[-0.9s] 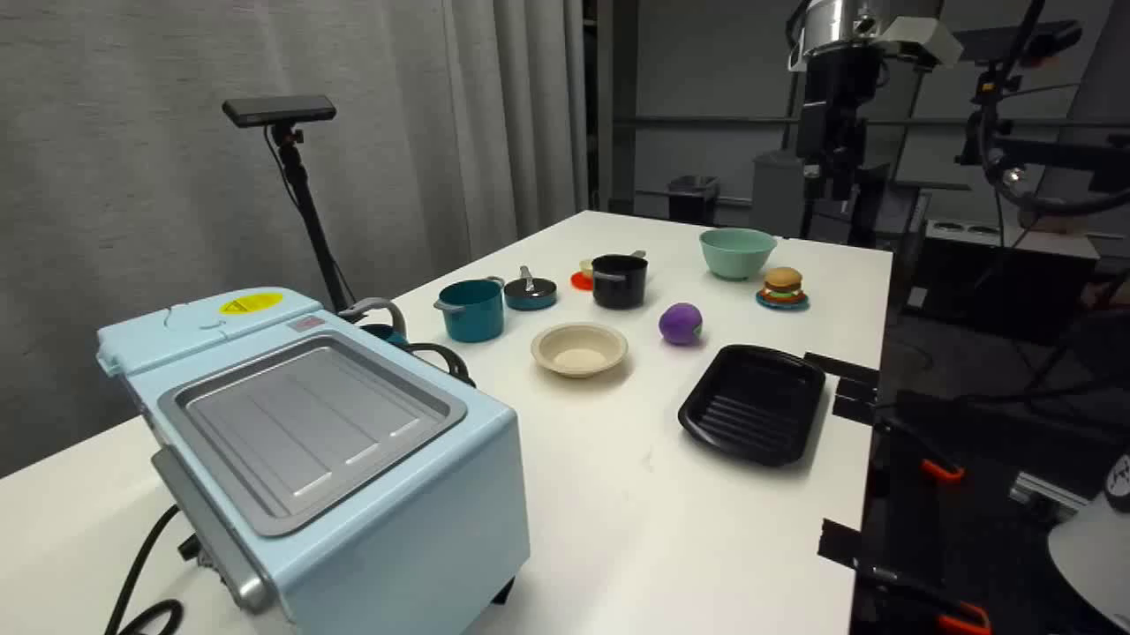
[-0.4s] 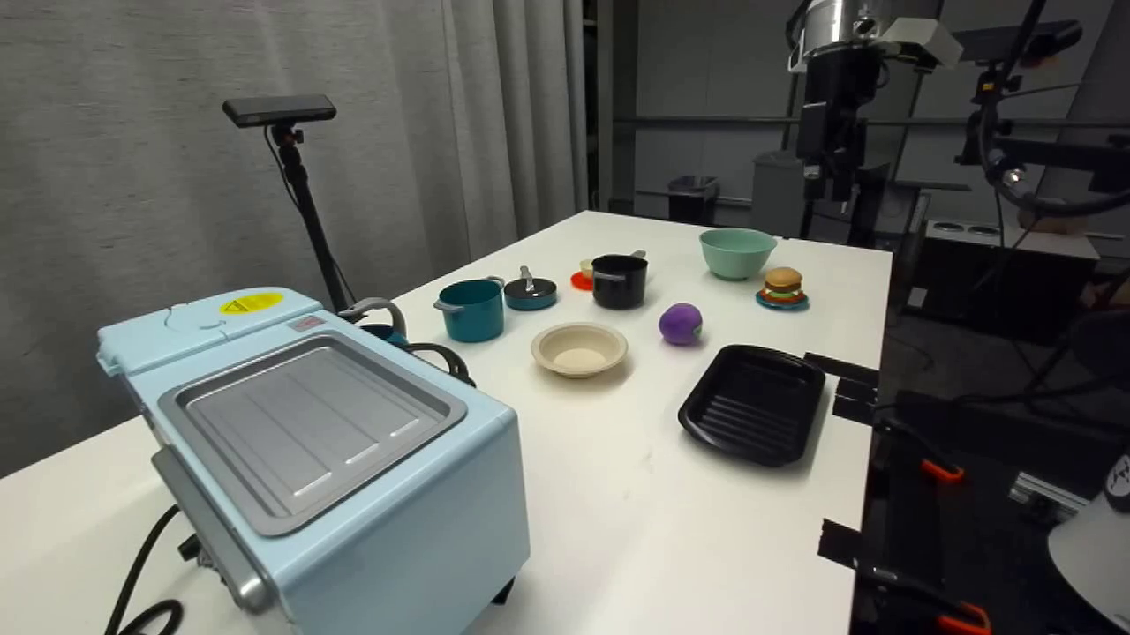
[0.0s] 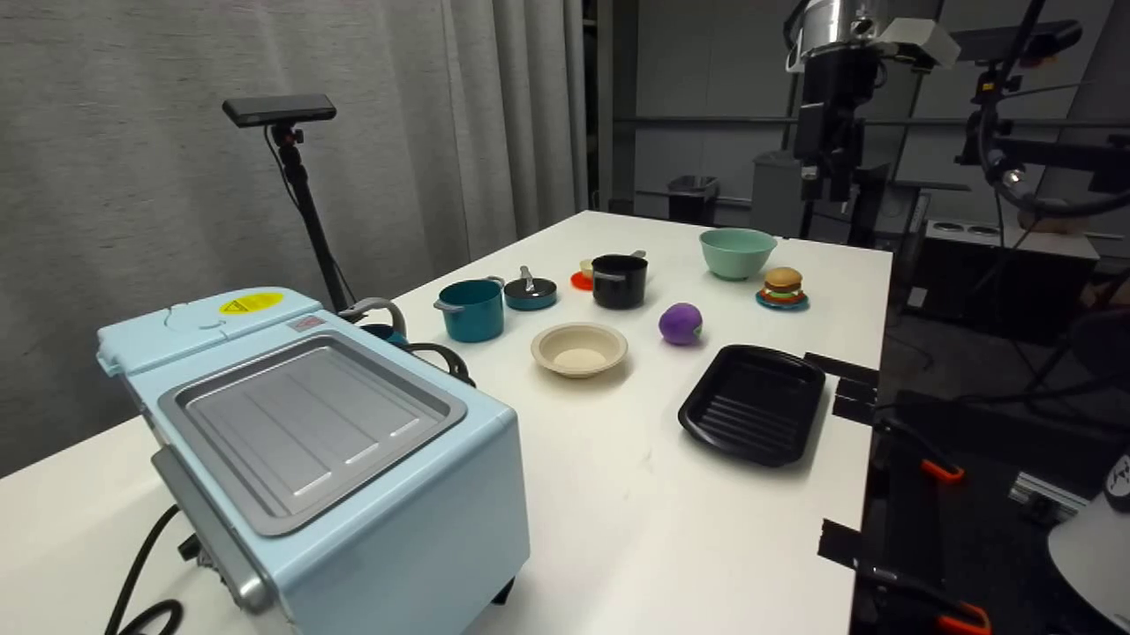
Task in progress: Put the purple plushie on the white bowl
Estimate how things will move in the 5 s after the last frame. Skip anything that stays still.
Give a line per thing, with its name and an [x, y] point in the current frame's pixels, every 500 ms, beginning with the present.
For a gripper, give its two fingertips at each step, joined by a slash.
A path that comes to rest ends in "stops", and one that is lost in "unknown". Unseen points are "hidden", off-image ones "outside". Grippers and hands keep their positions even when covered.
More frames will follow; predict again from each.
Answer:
purple plushie: [680, 323] [680, 323] [680, 323] [680, 323] [680, 323] [682, 322] [665, 290] [640, 268] [583, 285] [579, 302] [583, 319]
gripper: [839, 200]/[813, 201] [773, 212]/[742, 214] [696, 228]/[657, 235] [689, 266]/[651, 279] [695, 307]/[661, 323] [692, 320]/[664, 335] [676, 291]/[664, 298] [632, 267]/[625, 272] [569, 284]/[562, 290] [561, 295]/[555, 302] [581, 321]/[575, 327]

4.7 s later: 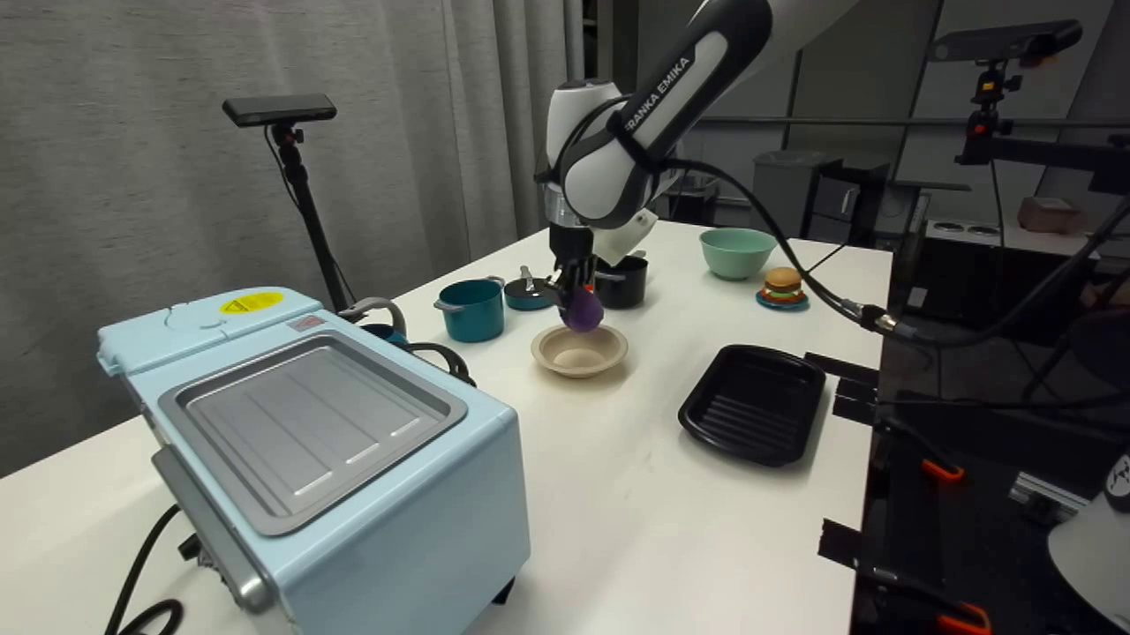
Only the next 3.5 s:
purple plushie: [581, 310] [586, 327] [589, 340] stops
gripper: [572, 309]/[566, 315] [585, 320]/[575, 332] [585, 307]/[564, 334] [591, 283]/[574, 311] [612, 254]/[596, 279] stops

